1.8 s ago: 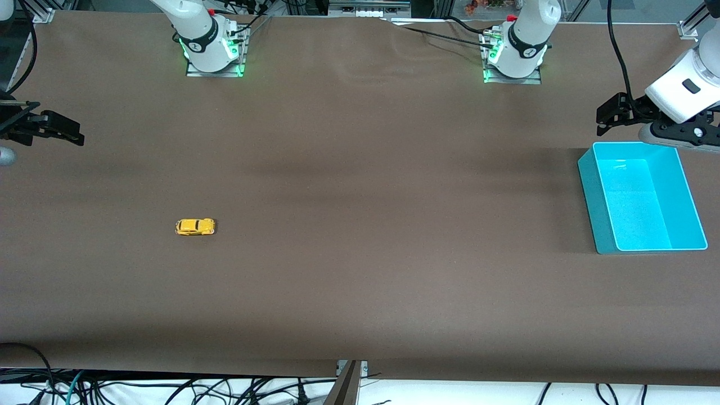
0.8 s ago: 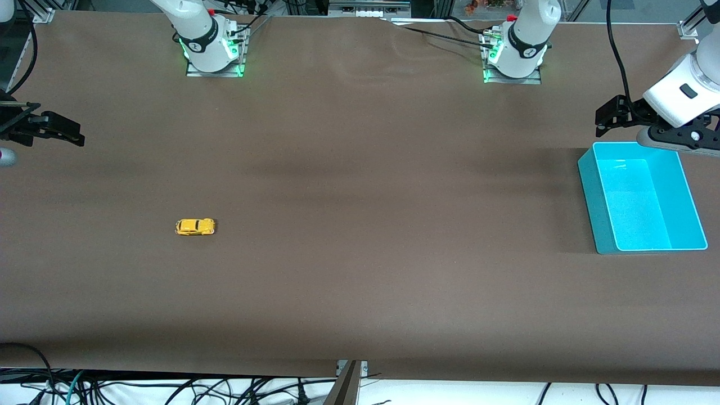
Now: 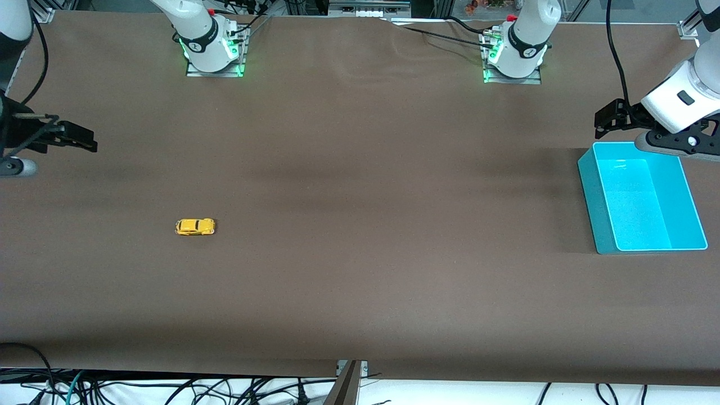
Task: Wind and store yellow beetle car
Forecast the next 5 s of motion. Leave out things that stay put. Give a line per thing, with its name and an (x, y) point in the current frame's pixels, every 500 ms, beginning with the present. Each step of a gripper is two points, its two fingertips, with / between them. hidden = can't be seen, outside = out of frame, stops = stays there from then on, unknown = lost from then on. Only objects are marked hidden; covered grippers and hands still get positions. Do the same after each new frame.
yellow toy beetle car: (196, 227) (196, 227) (196, 227) (196, 227) (196, 227) (196, 227) (196, 227) (196, 228) (190, 228) (183, 228) (174, 228)
robot's right gripper: (48, 149)/(93, 147) (82, 172)/(122, 163) (124, 218)/(149, 193) (162, 248)/(175, 217) (181, 248)/(188, 219) (187, 244)/(191, 215) (187, 239)/(190, 219) (189, 235)/(190, 223) (187, 235)/(189, 223) (175, 235)/(178, 223) (165, 234)/(167, 222)

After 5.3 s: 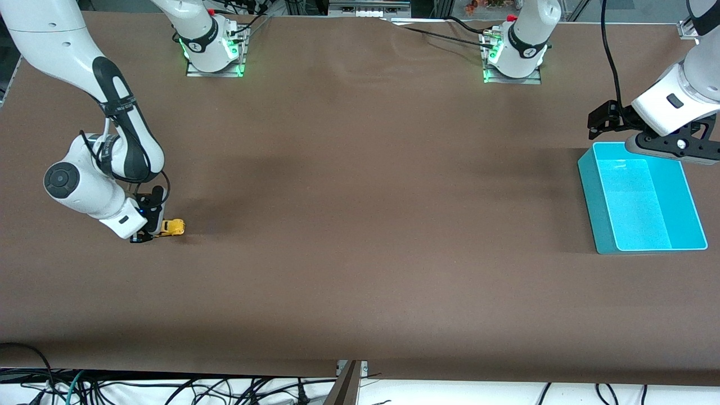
yellow toy beetle car: (165, 227) (156, 227) (148, 226) (162, 225) (243, 222) (383, 218) (497, 213) (555, 211) (568, 210) stops
robot's left gripper: (593, 135)/(640, 142) (593, 135)/(639, 142) (593, 135)/(639, 142) (593, 135)/(639, 142) (592, 135)/(639, 142) (592, 135)/(639, 143) (592, 137)/(639, 144) (589, 144)/(635, 151) (578, 169)/(618, 180) (561, 183)/(595, 197) (551, 175)/(577, 195)
robot's right gripper: (158, 234)/(160, 222) (147, 232)/(149, 220) (139, 232)/(141, 220) (134, 234)/(139, 217) (114, 247)/(123, 216) (95, 241)/(112, 207) (85, 211)/(118, 187) (83, 179)/(123, 166) (87, 162)/(132, 157) (52, 151)/(102, 149) (36, 140)/(85, 141)

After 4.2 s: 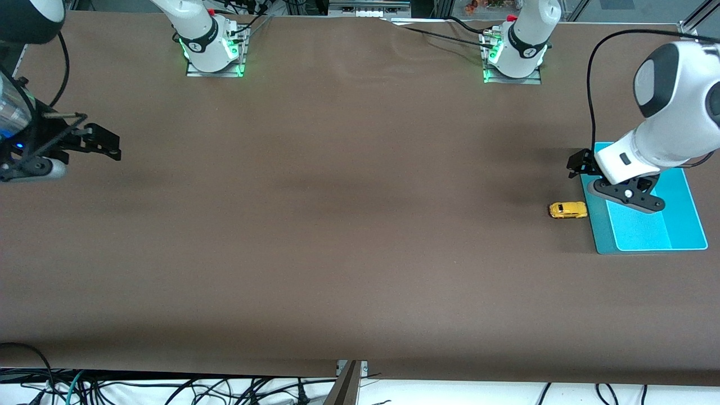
yellow toy beetle car: (568, 210) (568, 210) (568, 210) (568, 210) (568, 210) (568, 210) (572, 217) (582, 213) (596, 205) (614, 195) (624, 186)
robot's left gripper: (573, 174)/(611, 187) (555, 181)/(586, 197) (551, 174)/(572, 197) (558, 185)/(568, 213) (558, 193)/(564, 221) (564, 195)/(571, 222) (570, 207)/(576, 223) (589, 208)/(593, 220) (593, 198)/(597, 211) (622, 188)/(625, 201) (638, 176)/(637, 189)
robot's right gripper: (69, 159)/(116, 156) (40, 147)/(89, 147) (32, 139)/(77, 141) (33, 139)/(77, 141) stops

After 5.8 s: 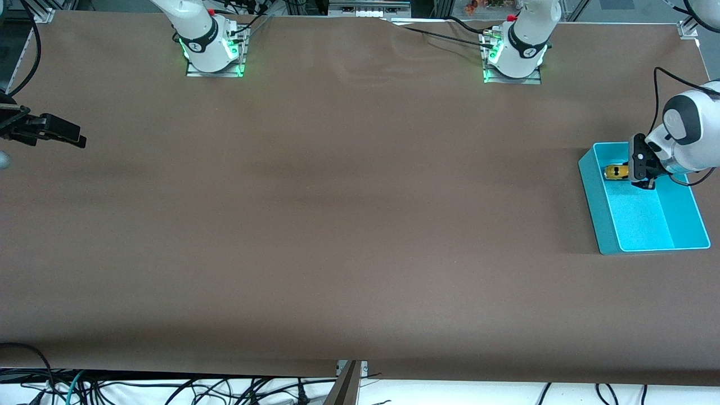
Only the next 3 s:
robot's left gripper: (627, 166)/(627, 178) (625, 162)/(626, 184) (650, 185)/(653, 215) (641, 180)/(654, 215) (627, 168)/(654, 198) (616, 151)/(653, 171) (602, 135)/(645, 142)

